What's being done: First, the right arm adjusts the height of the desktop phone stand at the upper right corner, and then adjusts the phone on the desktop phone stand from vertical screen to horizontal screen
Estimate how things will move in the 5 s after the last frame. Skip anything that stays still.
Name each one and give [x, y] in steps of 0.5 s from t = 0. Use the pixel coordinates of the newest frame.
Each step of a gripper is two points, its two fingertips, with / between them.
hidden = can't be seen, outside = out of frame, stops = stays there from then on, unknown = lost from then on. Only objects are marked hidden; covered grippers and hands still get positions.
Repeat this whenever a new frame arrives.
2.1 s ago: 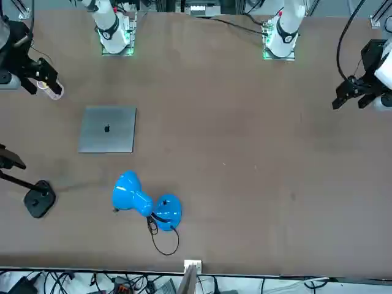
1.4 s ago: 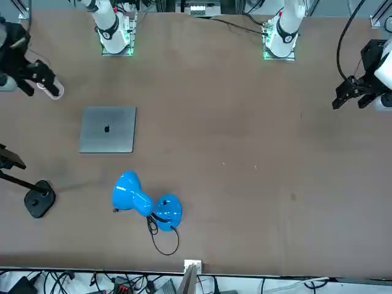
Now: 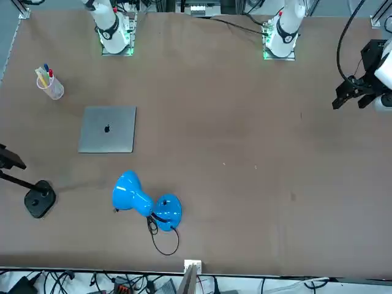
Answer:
black smartphone: [7, 156] [7, 156] [7, 156] [7, 156] [7, 156] [7, 156] [9, 156] [13, 157] [18, 159] [22, 160] [21, 161]
left gripper: outside outside outside outside outside outside outside [10, 173]/[6, 178] [16, 175]/[12, 180] [21, 178]/[17, 183] [20, 177]/[16, 184]

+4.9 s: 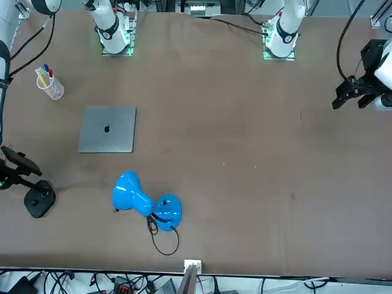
left gripper: [21, 178]/[17, 183] [16, 174]/[11, 185] outside [10, 174]/[0, 178] [26, 170]/[10, 179] [34, 168]/[17, 180] [37, 167]/[21, 182] [36, 167]/[24, 184] [33, 167]/[27, 185] [29, 165]/[25, 184] [26, 163]/[22, 181]

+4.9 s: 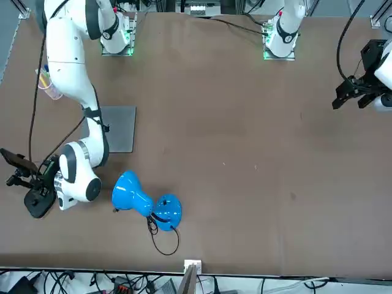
left gripper: [27, 164]/[23, 182] [24, 162]/[20, 178] [22, 162]/[19, 174] [20, 161]/[17, 170] stops

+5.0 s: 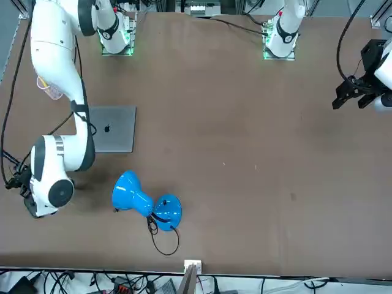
left gripper: [21, 163]/[17, 168] [19, 162]/[15, 167] [19, 160]/[15, 165] [20, 159]/[16, 164] [22, 160]/[17, 165] [23, 161]/[19, 166] [26, 163]/[22, 168] [27, 163]/[22, 168] [32, 162]/[16, 170] [34, 160]/[10, 170] [32, 158]/[5, 168]

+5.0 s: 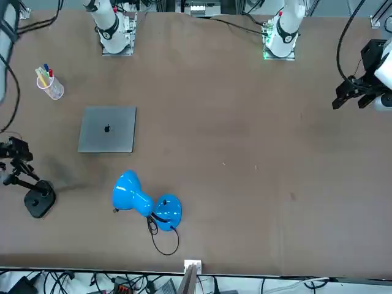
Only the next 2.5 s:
left gripper: [32, 158]/[5, 168] [32, 148]/[4, 156] [42, 128]/[15, 135] [48, 105]/[21, 108] [50, 94]/[24, 97] [51, 88]/[26, 91]

